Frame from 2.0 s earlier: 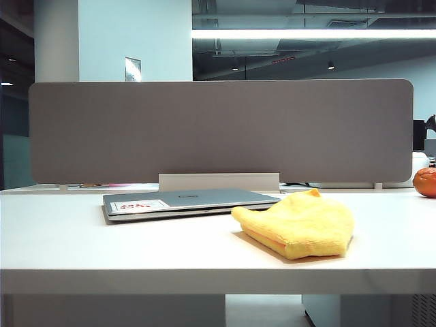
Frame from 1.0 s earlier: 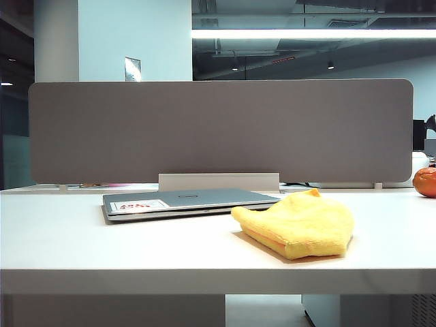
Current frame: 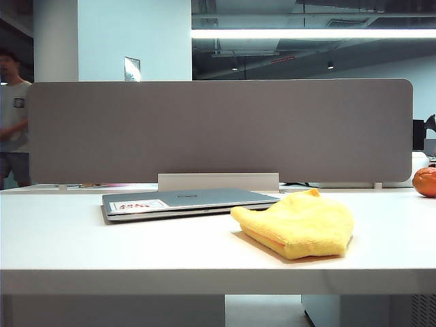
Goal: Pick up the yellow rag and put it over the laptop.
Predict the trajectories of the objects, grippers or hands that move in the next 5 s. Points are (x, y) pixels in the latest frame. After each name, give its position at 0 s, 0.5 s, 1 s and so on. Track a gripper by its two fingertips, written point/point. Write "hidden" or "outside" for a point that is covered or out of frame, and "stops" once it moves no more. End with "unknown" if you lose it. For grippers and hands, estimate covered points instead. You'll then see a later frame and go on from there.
yellow rag: (299, 225) (299, 225) (299, 225) (299, 225) (299, 225) (299, 225) (302, 227) (289, 197) (244, 137) (190, 168) (181, 185)
robot's left gripper: outside outside (40, 54)/(41, 53) (149, 93)/(151, 92) (239, 135)/(240, 135) (245, 196)/(290, 184) (273, 234)/(335, 229) (285, 212)/(287, 212) (221, 117)/(223, 116) (167, 159)/(169, 159) (160, 185)/(181, 185)

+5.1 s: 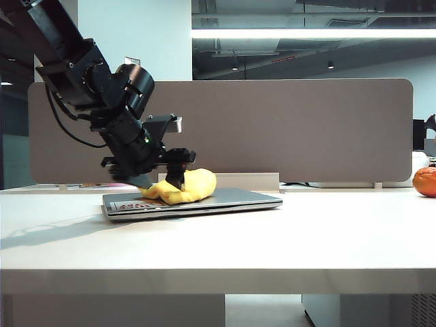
robot's left gripper: (154, 186)/(184, 187) (132, 140)/(168, 141) (115, 87)/(116, 87) (60, 75)/(61, 75) (18, 72)/(20, 72) outside outside outside outside outside outside

